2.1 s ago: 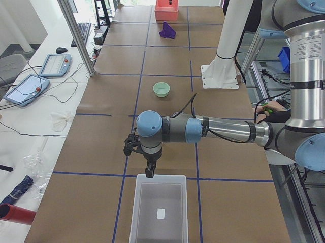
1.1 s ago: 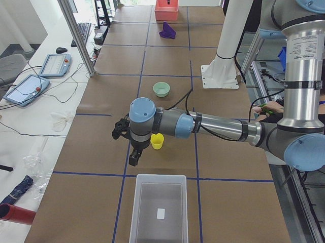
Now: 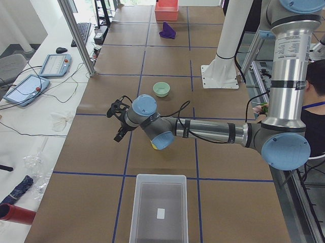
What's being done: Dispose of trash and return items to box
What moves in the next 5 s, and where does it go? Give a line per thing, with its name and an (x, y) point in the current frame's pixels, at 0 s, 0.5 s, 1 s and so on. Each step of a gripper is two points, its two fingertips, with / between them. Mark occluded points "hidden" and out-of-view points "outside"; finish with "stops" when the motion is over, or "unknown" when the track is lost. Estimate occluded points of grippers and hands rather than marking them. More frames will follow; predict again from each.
yellow cup: (157, 141) (157, 141) (157, 141) (157, 140) (157, 138) (162, 141) (160, 165) (159, 185) (163, 188) (167, 192) (169, 193)
robot's left gripper: (118, 138)/(127, 125) (138, 146)/(143, 132) (150, 148)/(152, 140) (154, 147)/(155, 140) (157, 142)/(157, 141) (161, 144)/(161, 143) (152, 169)/(153, 168) (150, 188)/(150, 188) (155, 194)/(155, 193) (162, 193)/(163, 192) (160, 195)/(167, 186)

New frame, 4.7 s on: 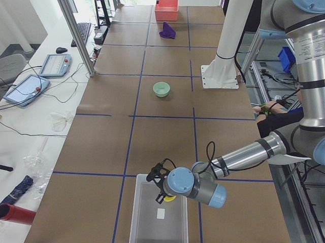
purple cloth: (168, 31) (168, 31) (168, 31) (168, 31) (168, 31) (168, 31) (168, 31) (168, 32) (168, 32) (167, 30) (166, 19)
robot's left gripper: (163, 193)/(164, 191) (158, 192)/(166, 183) (140, 177)/(152, 163) (127, 166)/(141, 153) (127, 164)/(140, 151) (127, 164)/(140, 151) (126, 162)/(139, 149) (124, 159)/(138, 147) stops
robot's right gripper: (158, 5)/(156, 1) (156, 6)/(153, 2) (155, 13)/(152, 10) (166, 23)/(163, 19) (170, 27)/(167, 24) (167, 28)/(165, 25) (164, 25)/(164, 21) (165, 27)/(165, 23) (166, 31)/(166, 26) (168, 32)/(168, 30) (166, 21)/(166, 21)

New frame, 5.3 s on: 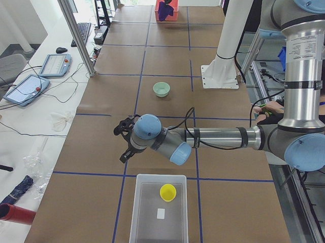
light green bowl: (161, 89) (161, 89) (161, 89) (161, 89) (161, 89) (161, 89) (160, 89) (153, 88) (146, 88) (143, 99) (151, 145)
robot's left gripper: (126, 158)/(139, 146) (126, 154)/(138, 140) (126, 136)/(135, 122) (140, 106)/(144, 94) (156, 96)/(155, 85) (161, 99)/(159, 90) (167, 98)/(165, 91) (165, 92)/(165, 92) (153, 81)/(153, 80) (131, 103)/(131, 103) (123, 164)/(124, 163)
robot's right gripper: (166, 8)/(165, 7) outside outside outside stops

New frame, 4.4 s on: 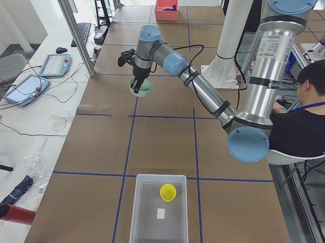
light green bowl: (141, 88) (149, 134) (157, 181) (162, 217) (161, 224) (160, 229) stops
robot's left gripper: (137, 92)/(137, 91) (121, 149)/(121, 149) (141, 205)/(142, 204) (157, 227)/(158, 226) (147, 220)/(154, 210) (138, 187)/(150, 170) (156, 185)/(164, 167) (157, 183)/(163, 165) (154, 174)/(161, 157) (154, 175)/(160, 158) (153, 176)/(157, 158)
robot's right gripper: (168, 1)/outside (168, 1)/outside (168, 1)/outside (168, 2)/outside (167, 3)/outside (167, 5)/(165, 2) (169, 8)/(168, 5) (169, 4)/(168, 1) stops

